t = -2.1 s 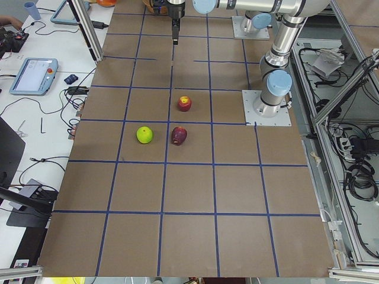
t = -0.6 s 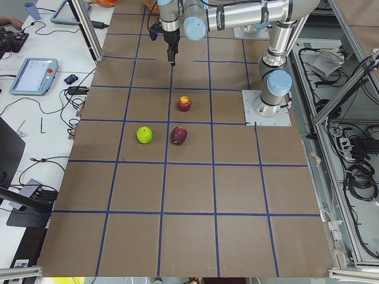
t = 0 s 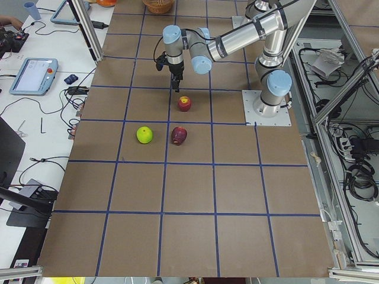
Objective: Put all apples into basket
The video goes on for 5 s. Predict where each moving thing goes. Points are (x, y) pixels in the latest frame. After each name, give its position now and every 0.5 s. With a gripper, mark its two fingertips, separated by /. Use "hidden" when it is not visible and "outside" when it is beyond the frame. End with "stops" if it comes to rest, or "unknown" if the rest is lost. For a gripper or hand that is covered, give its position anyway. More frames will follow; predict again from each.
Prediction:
red-yellow apple: (184, 104) (184, 104) (184, 104) (184, 92) (183, 69) (183, 47) (183, 49) (183, 51) stops
robot's left gripper: (178, 92)/(181, 81) (181, 105)/(184, 93) (181, 110)/(185, 99) (180, 103)/(183, 93) (178, 70)/(179, 60) (183, 53)/(182, 45) (184, 55)/(183, 47) (178, 53)/(178, 43) (166, 71)/(169, 62) (168, 107)/(173, 95) (171, 126)/(178, 113)
robot's right gripper: (186, 1)/outside (187, 1)/outside (187, 1)/outside (187, 1)/outside (186, 1)/outside outside outside outside (171, 20)/(172, 12) (177, 44)/(178, 35) (180, 53)/(181, 45)

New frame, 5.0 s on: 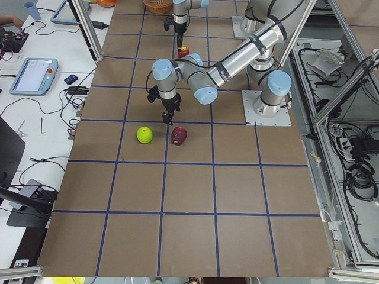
dark red apple: (179, 135) (179, 135) (179, 135) (177, 132) (175, 127) (174, 112) (177, 74) (179, 51) (182, 53) stops
robot's left gripper: (171, 125)/(178, 112) (170, 133)/(178, 120) (171, 140)/(179, 127) (172, 143)/(180, 129) (171, 140)/(177, 129) (163, 119)/(169, 108) (166, 77)/(170, 67) (177, 53)/(178, 43) (181, 55)/(181, 46) (177, 60)/(177, 50) (160, 83)/(163, 71)
robot's right gripper: (180, 52)/(181, 44) (182, 57)/(183, 48) (184, 59)/(184, 50) (178, 53)/(178, 46) (165, 17)/(166, 10) outside outside outside outside outside (174, 23)/(175, 17)

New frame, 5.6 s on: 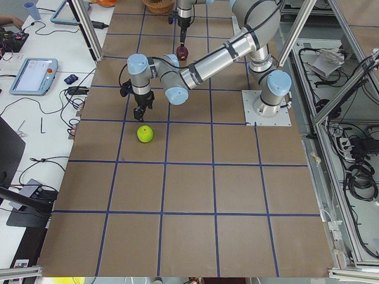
dark red apple: (182, 53) (182, 53) (182, 53) (182, 52) (175, 39) (166, 18) hidden hidden hidden hidden hidden
green apple: (144, 135) (144, 133) (144, 132) (146, 117) (153, 91) (166, 68) (175, 51) (177, 52) (179, 54) stops
robot's left gripper: (142, 122)/(150, 110) (142, 137)/(149, 124) (141, 140)/(148, 128) (138, 125)/(145, 113) (151, 100)/(154, 87) (164, 73)/(166, 62) (175, 56)/(176, 46) (179, 59)/(179, 49) (169, 56)/(170, 45) (165, 63)/(168, 52) (171, 54)/(174, 43)
robot's right gripper: (182, 48)/(184, 40) (181, 55)/(183, 47) (181, 58)/(182, 50) (182, 60)/(183, 52) (176, 50)/(177, 42) (163, 15)/(163, 7) outside outside outside (163, 15)/(161, 7) (176, 41)/(178, 33)

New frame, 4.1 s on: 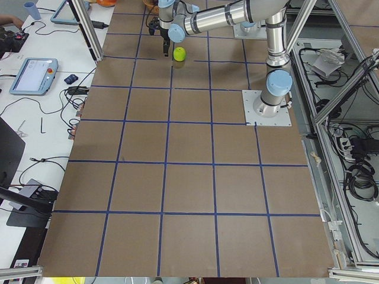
green apple: (179, 54) (179, 54) (179, 54) (179, 54) (179, 54) (177, 51) (168, 33) (159, 12) (159, 7) (158, 2) (158, 1)
robot's left gripper: (166, 57)/(168, 47) (167, 61)/(170, 50) (171, 53)/(174, 41) (174, 45)/(176, 34) (174, 44)/(176, 32) (175, 40)/(177, 29) (175, 41)/(177, 29) (174, 40)/(176, 28) (174, 38)/(176, 27) (172, 35)/(174, 24) (171, 36)/(173, 25)
robot's right gripper: outside (167, 22)/(165, 15) (177, 45)/(180, 38) (179, 56)/(181, 48) (178, 58)/(180, 49) (175, 58)/(177, 50) (165, 41)/(167, 34) (154, 10)/(155, 3) (156, 0)/outside stops

